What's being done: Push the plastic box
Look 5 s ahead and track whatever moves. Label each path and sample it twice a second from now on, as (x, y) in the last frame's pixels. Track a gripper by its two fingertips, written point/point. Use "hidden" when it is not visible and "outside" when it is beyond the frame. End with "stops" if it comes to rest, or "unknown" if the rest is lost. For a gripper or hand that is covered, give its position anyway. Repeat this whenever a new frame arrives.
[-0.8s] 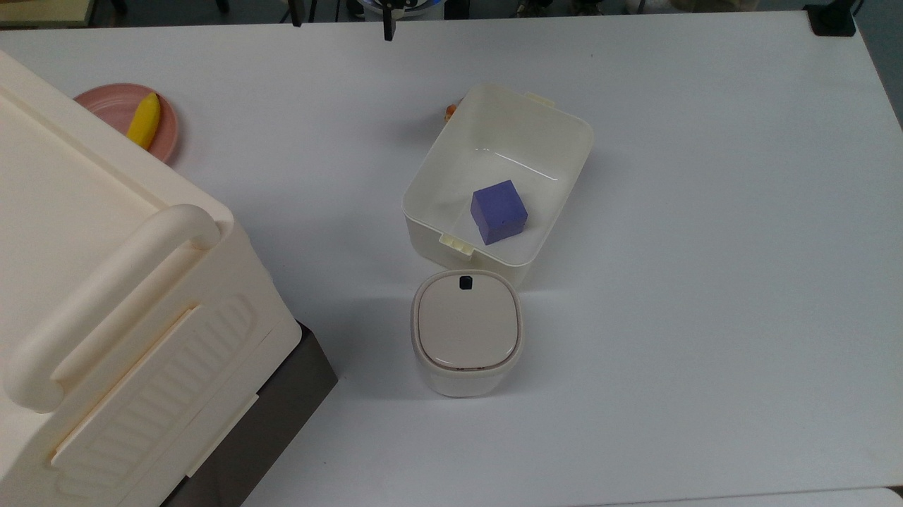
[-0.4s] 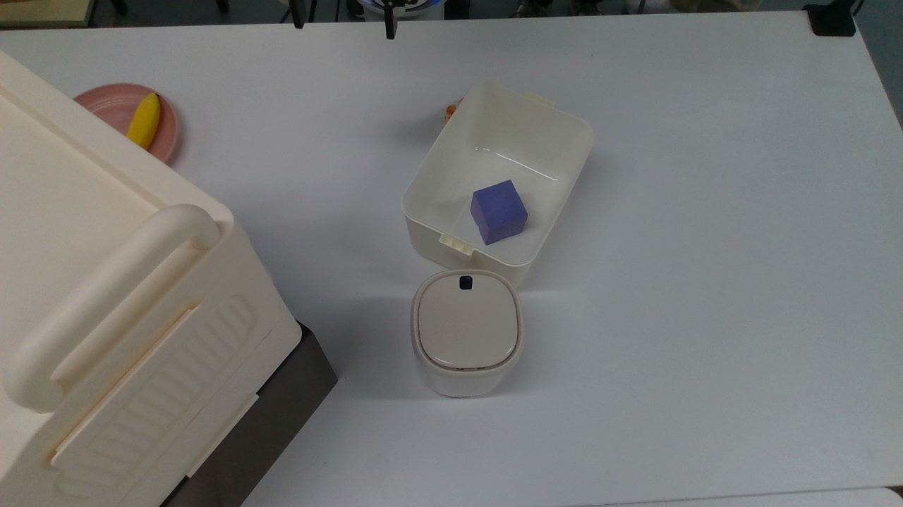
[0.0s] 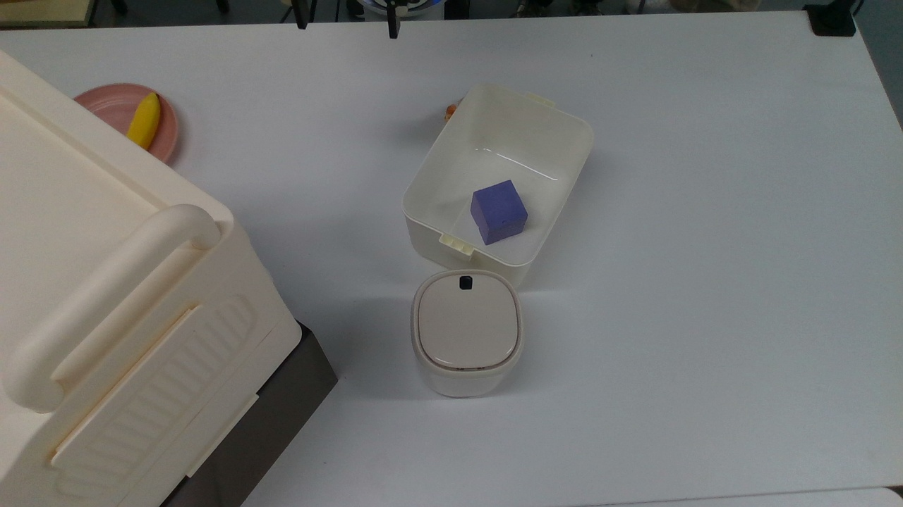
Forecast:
white plastic box: (498, 183) (498, 183) (498, 183) (498, 183) (498, 183) (498, 183) (499, 183) (502, 186) (508, 191) (522, 199) (537, 207)
purple cube: (499, 211) (499, 211) (499, 211) (499, 211) (499, 211) (499, 211) (500, 212) (503, 214) (510, 218) (522, 226) (535, 232)
gripper: (309, 23)/(390, 31) (310, 25)/(391, 28) (320, 52)/(392, 29) (337, 81)/(386, 38) (370, 134)/(405, 88) (377, 159)/(408, 114) (389, 161)/(418, 116) (396, 171)/(429, 129) (410, 180)/(446, 142) (427, 195)/(461, 157) (438, 196)/(473, 158)

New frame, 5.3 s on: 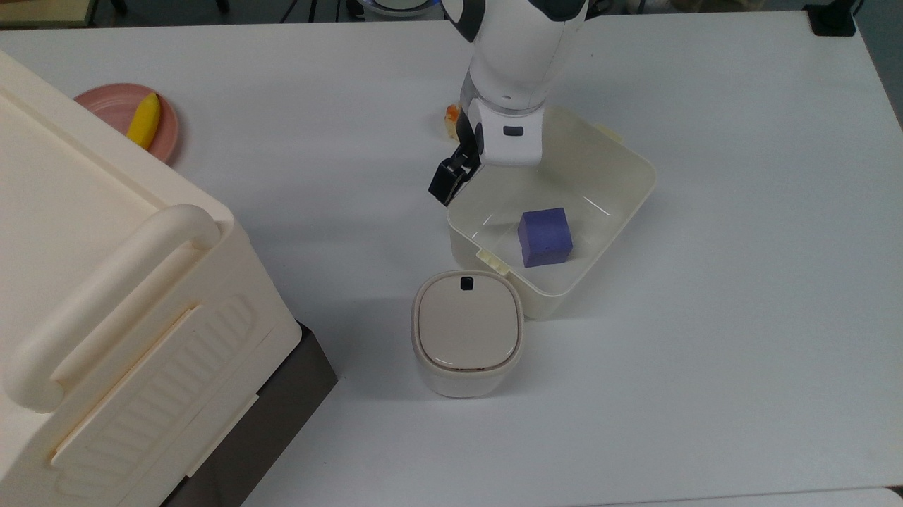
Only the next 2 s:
white plastic box: (547, 211) (560, 219) (570, 224) stops
purple cube: (545, 237) (556, 244) (564, 249) stops
gripper: (445, 201)/(483, 164) (457, 207)/(495, 171) (464, 208)/(503, 173) (358, 95)/(428, 84) (295, 1)/(376, 16)

